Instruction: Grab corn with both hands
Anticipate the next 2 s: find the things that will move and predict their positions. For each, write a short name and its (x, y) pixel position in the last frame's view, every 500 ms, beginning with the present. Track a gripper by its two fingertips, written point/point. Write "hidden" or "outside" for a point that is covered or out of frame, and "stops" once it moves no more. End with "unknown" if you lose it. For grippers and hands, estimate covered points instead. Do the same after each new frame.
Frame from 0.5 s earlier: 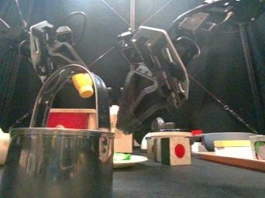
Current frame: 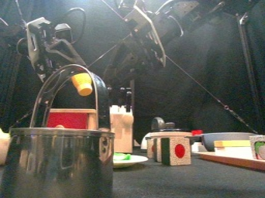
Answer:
yellow toy corn: (81, 82) (85, 71) (89, 67) stops
left gripper: (87, 71)/(74, 82) (92, 59)/(79, 73) (94, 53)/(81, 69) stops
right gripper: (102, 81)/(109, 88) (94, 59)/(104, 75) (85, 67)/(101, 75) (86, 68)/(98, 74) (87, 68)/(96, 73)

